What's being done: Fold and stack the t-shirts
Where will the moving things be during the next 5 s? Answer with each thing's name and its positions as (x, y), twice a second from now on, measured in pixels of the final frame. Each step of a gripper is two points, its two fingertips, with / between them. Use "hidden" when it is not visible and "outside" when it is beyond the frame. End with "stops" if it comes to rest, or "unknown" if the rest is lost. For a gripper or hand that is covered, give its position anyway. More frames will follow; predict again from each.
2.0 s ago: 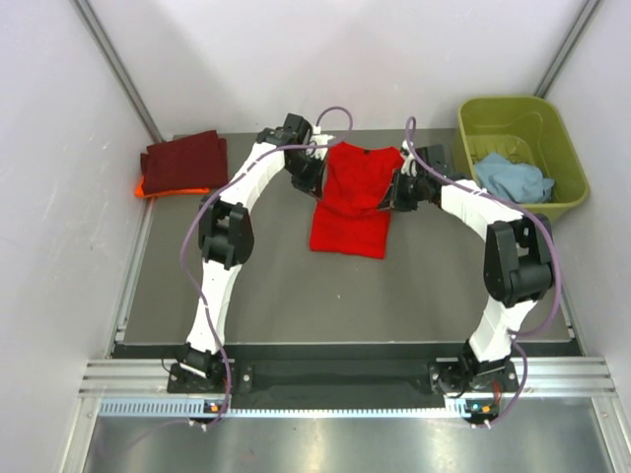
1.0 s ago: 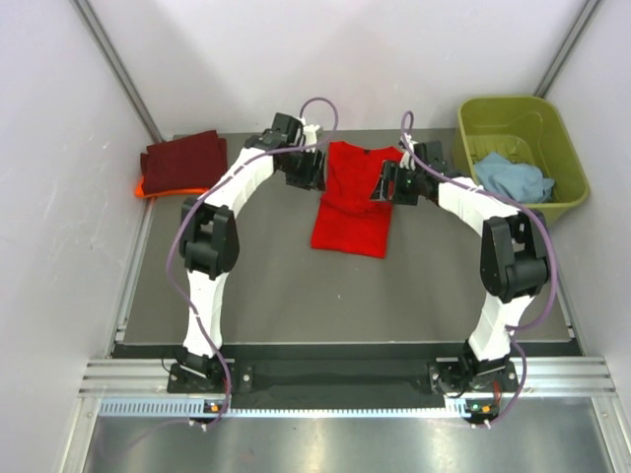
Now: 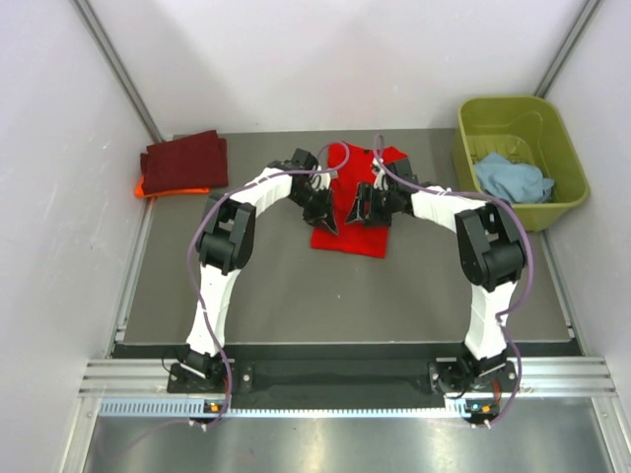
robot's left gripper: (336, 233)/(337, 233) (336, 235)/(337, 235) (315, 213)/(316, 212) (304, 239)/(304, 239) (313, 240)/(314, 240) (305, 251)/(322, 234) (304, 253)/(318, 239) (317, 250)/(326, 241) (321, 248)/(321, 248) (321, 247)/(321, 247) (340, 245)/(340, 245)
robot's right gripper: (347, 222)/(363, 226) (355, 194)/(371, 197) (379, 219)/(395, 224) (378, 253)/(392, 262) (374, 246)/(387, 255) (373, 246)/(386, 255) (373, 246)/(386, 255) (373, 246)/(385, 254) (378, 255)/(379, 255) (383, 250)/(383, 250) (395, 244)/(395, 244)

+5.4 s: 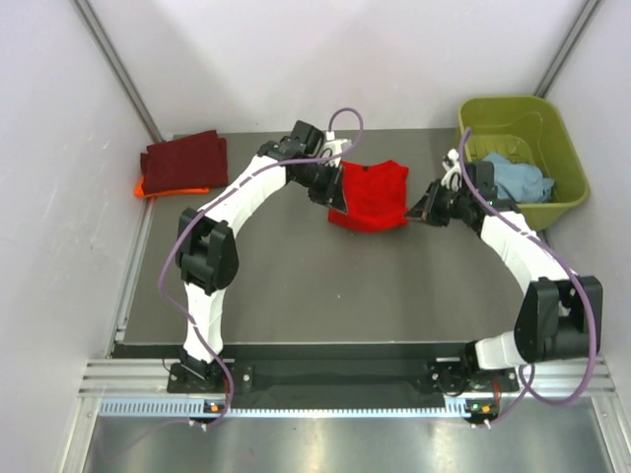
red t-shirt: (369, 196) (368, 195) (367, 192) (367, 190) (367, 189) (367, 189) (367, 189) (367, 189) (368, 191) (364, 192) (323, 190)
robot's left gripper: (346, 212)/(346, 212) (337, 194)/(337, 194) (336, 182)/(336, 182) (323, 170)/(343, 172) (308, 166)/(330, 164) (308, 181)/(326, 176) (324, 177)/(340, 173) (341, 182)/(352, 179) (345, 186)/(350, 184) (347, 189)/(347, 189) (307, 180)/(307, 180)
robot's right gripper: (406, 216)/(407, 216) (399, 194)/(399, 194) (395, 177)/(395, 177) (390, 174)/(398, 177) (388, 160)/(401, 165) (379, 172)/(392, 177) (379, 183)/(391, 188) (379, 183)/(391, 188) (378, 183)/(391, 188) (377, 183)/(390, 188) (387, 183)/(403, 188)

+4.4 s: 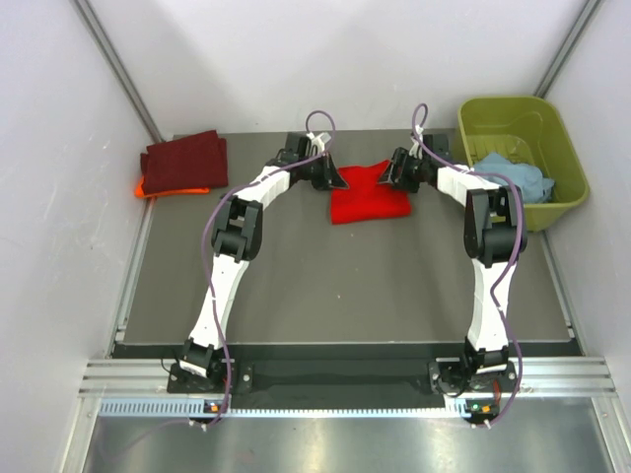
red t-shirt: (370, 192) (329, 190) (296, 188) (274, 177) (245, 167) (225, 160) (215, 155) (207, 151) (200, 151) (193, 152) (186, 151)
robot's left gripper: (348, 189)/(348, 189) (320, 186)/(320, 186) (270, 172)/(270, 172) (256, 163)/(256, 163) (229, 145)/(229, 145) (209, 139)/(209, 139) (199, 136)/(199, 136) (190, 130)/(190, 130) (178, 130)/(178, 130) (166, 137)/(166, 137) (153, 138)/(153, 138)
robot's right gripper: (377, 183)/(390, 188) (383, 184)/(399, 189) (392, 182)/(409, 186) (393, 186)/(410, 191) (393, 186)/(410, 190) (394, 190)/(410, 195) (394, 191)/(410, 195) (394, 192)/(410, 196) (395, 195)/(412, 200) stops

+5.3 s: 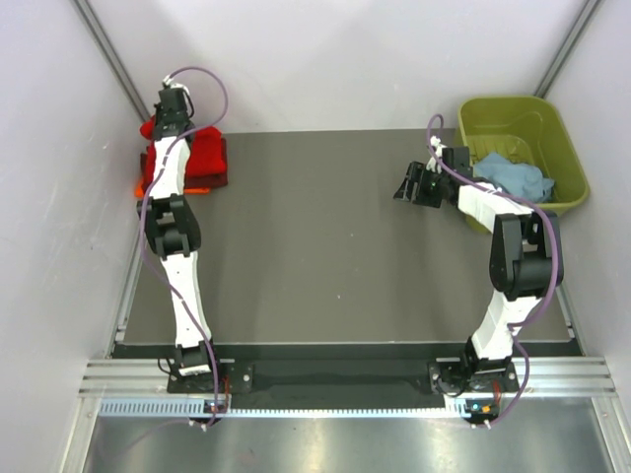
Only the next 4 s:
red t-shirt: (183, 151) (182, 155) (180, 156) (180, 156) (180, 156) (177, 159) stops
robot's left gripper: (155, 136)/(155, 136) (156, 136)/(184, 139) (222, 128)/(249, 132) (231, 169)/(250, 171) (235, 170)/(253, 172) (214, 180)/(232, 180) (222, 184)/(243, 185) (283, 136)/(312, 141) (265, 120)/(296, 122)
robot's right gripper: (396, 197)/(413, 201) (395, 202)/(413, 206) (396, 201)/(414, 204) (396, 204)/(414, 208) (396, 204)/(414, 208) (396, 204)/(414, 208) (393, 203)/(411, 206) (422, 143)/(457, 143) (445, 139)/(485, 138)

